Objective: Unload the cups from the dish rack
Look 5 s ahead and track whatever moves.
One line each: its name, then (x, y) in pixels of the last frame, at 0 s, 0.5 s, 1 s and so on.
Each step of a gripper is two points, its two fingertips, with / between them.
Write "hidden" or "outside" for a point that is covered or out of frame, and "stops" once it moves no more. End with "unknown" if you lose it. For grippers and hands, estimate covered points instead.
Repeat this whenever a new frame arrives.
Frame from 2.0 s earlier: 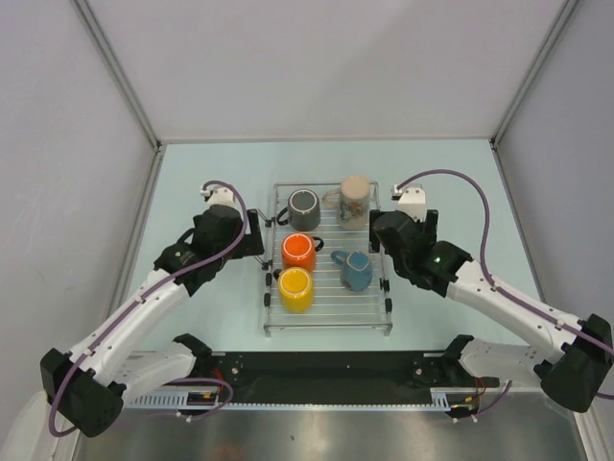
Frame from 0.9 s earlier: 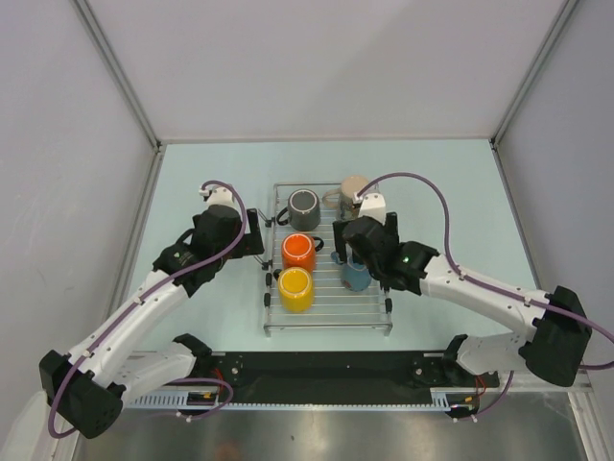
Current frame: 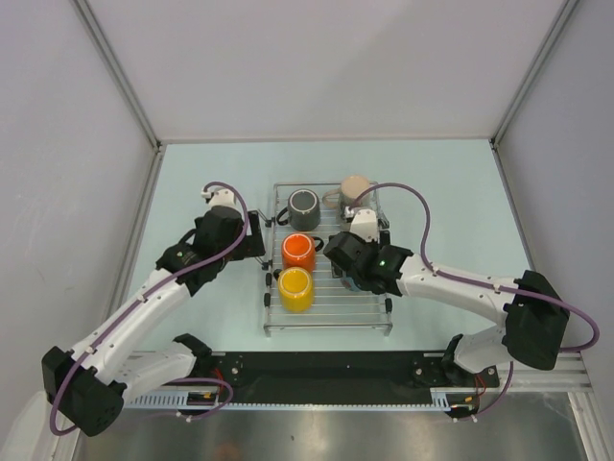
blue mug: (356, 271) (356, 271) (357, 269) (357, 260) (348, 231) (338, 210) (325, 205) (308, 206) (298, 206) (300, 206) (295, 209)
robot's left gripper: (226, 244)/(260, 240) (228, 248)/(261, 244) (228, 248)/(261, 244) (229, 247)/(262, 243) (244, 231)/(274, 226) (274, 214)/(294, 215) (295, 210)/(305, 214) (305, 214)/(313, 218) (311, 217)/(312, 218) (311, 215)/(313, 216) (304, 216)/(306, 217)
robot's right gripper: (342, 261)/(375, 258) (345, 263)/(371, 261) (345, 262)/(371, 261) (353, 244)/(381, 243) (361, 205)/(384, 209) (348, 202)/(360, 207) (333, 195)/(339, 199) (312, 200)/(319, 203) (306, 197)/(309, 200) (306, 196)/(311, 200) (308, 199)/(320, 203)

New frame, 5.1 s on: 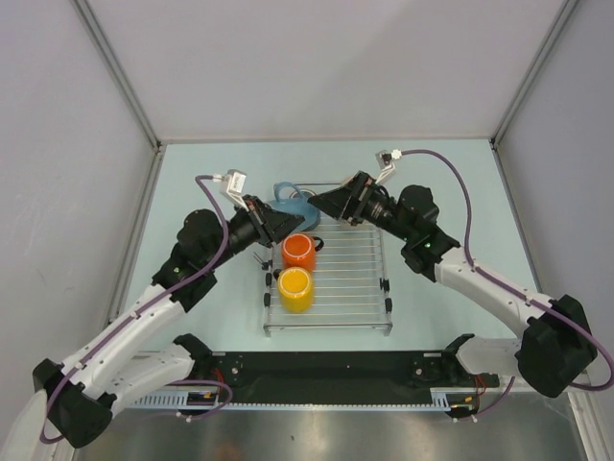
blue mug: (295, 209) (258, 185) (220, 166) (218, 187) (226, 198) (227, 197) (227, 197) (227, 197) hidden (227, 197) (227, 197)
robot's left gripper: (301, 216)/(303, 216) (260, 177)/(264, 176) (228, 165)/(231, 164) (231, 182)/(233, 181) (239, 198)/(242, 197) (240, 198)/(243, 197) (229, 183)/(249, 175) (230, 172)/(262, 163) (235, 220)/(269, 211) (220, 246)/(254, 236) (213, 255)/(247, 244)
robot's right gripper: (309, 199)/(322, 202) (344, 172)/(366, 178) (367, 193)/(398, 202) (373, 201)/(406, 209) (366, 209)/(398, 217) (365, 210)/(397, 217) (364, 209)/(396, 217) (355, 221)/(389, 222) (335, 252)/(370, 245) (296, 278)/(329, 263) (278, 282)/(311, 267)

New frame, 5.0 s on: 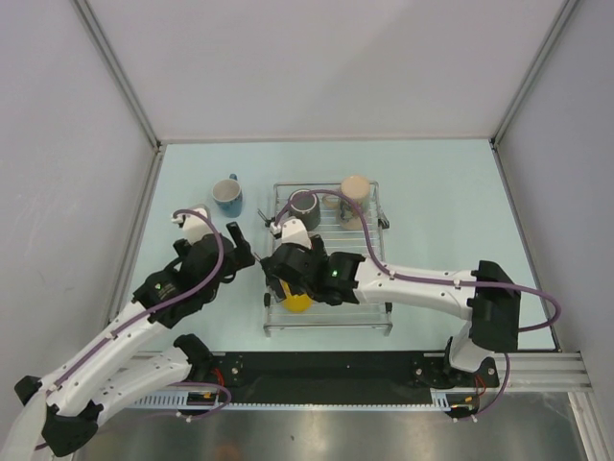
yellow mug: (296, 289) (294, 289) (293, 290) (294, 289) (310, 277) (329, 252) (340, 248) (338, 234) (339, 225) (332, 230) (326, 232)
robot's left gripper: (213, 255)/(247, 244) (212, 257)/(246, 245) (213, 258)/(246, 245) (213, 259)/(247, 247) (217, 259)/(250, 247) (226, 256)/(259, 246) (258, 246)/(284, 241) (296, 235)/(312, 238) (308, 230)/(316, 235) (320, 233)/(326, 238) (331, 234)/(334, 237)
robot's right gripper: (278, 283)/(311, 268) (280, 293)/(312, 278) (282, 294)/(310, 280) (283, 293)/(312, 280) (297, 279)/(328, 266) (317, 249)/(351, 241) (333, 250)/(359, 246) (337, 233)/(349, 233) (343, 224)/(344, 227) (338, 225)/(337, 229) (326, 232)/(327, 235)

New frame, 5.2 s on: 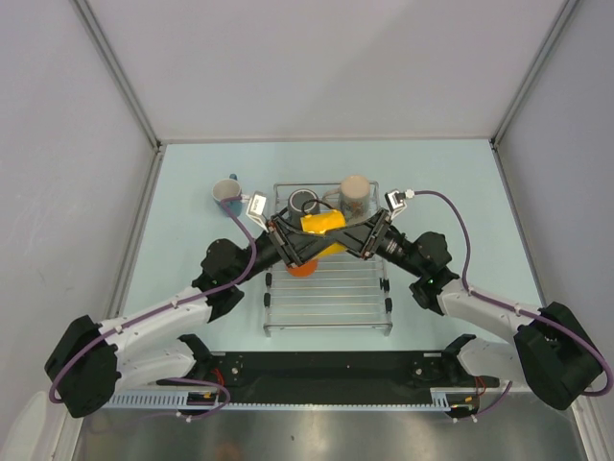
yellow mug: (324, 232) (327, 231) (329, 230) (329, 231) (321, 230) (312, 215) (289, 165) (240, 157) (202, 182) (205, 216) (210, 230)
robot's left gripper: (332, 235)/(334, 238) (330, 236)/(336, 242) (335, 240)/(335, 240) (334, 240)/(334, 240) (330, 242)/(331, 242) (320, 223)/(321, 223) (304, 126)/(305, 126) (253, 159)/(255, 158) (210, 181)/(211, 180) (219, 225)/(220, 224) (228, 231)/(229, 230)
robot's right gripper: (326, 232)/(327, 235) (332, 229)/(332, 231) (331, 228)/(332, 233) (331, 229)/(331, 235) (338, 230)/(341, 235) (368, 206)/(375, 214) (372, 209)/(386, 217) (373, 214)/(392, 221) stops

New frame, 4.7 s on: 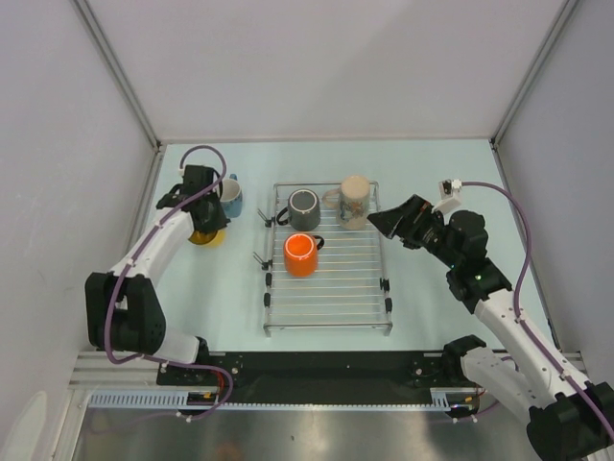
yellow mug: (207, 227) (212, 232) (217, 236) (217, 236) (217, 236) hidden (217, 236) (217, 236) hidden hidden hidden
robot's left gripper: (220, 227)/(222, 227) (230, 235)/(231, 234) (227, 231)/(232, 229) (217, 220)/(230, 215) (208, 216)/(226, 209) (231, 241)/(250, 238) (272, 237)/(296, 239) (263, 229)/(290, 229) (224, 239)/(252, 233) (219, 242)/(248, 236) (219, 246)/(248, 239)
robot's right gripper: (370, 215)/(389, 223) (370, 215)/(389, 223) (368, 217)/(387, 226) (368, 217)/(387, 225) (316, 242)/(345, 235) (315, 252)/(348, 243) (334, 234)/(370, 229) (321, 249)/(355, 241) (290, 248)/(322, 237) (283, 255)/(314, 244) (280, 254)/(308, 244)

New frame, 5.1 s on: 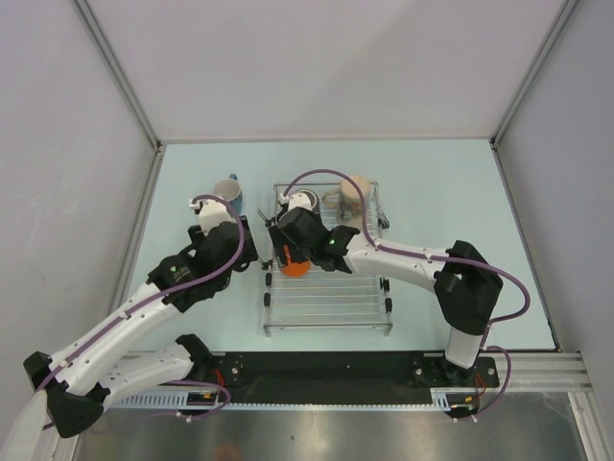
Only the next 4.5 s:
orange mug: (295, 255) (302, 252) (326, 244) (326, 249) (326, 245) (324, 247) (318, 244) (312, 244) (311, 246) (311, 250)
robot's left gripper: (219, 246)/(248, 240) (222, 247)/(250, 240) (236, 247)/(263, 241) (263, 249)/(284, 245) (292, 243)/(303, 243) (299, 239)/(306, 240) (310, 241)/(313, 241) (315, 241)/(316, 241) (315, 243)/(317, 244) (315, 248)/(317, 249)
robot's right gripper: (281, 254)/(307, 244) (286, 254)/(313, 245) (314, 244)/(343, 239) (327, 241)/(342, 245) (332, 235)/(337, 239) (332, 239)/(335, 241) (324, 240)/(327, 242) (318, 240)/(320, 243) (319, 244)/(320, 246) (319, 249)/(324, 251)

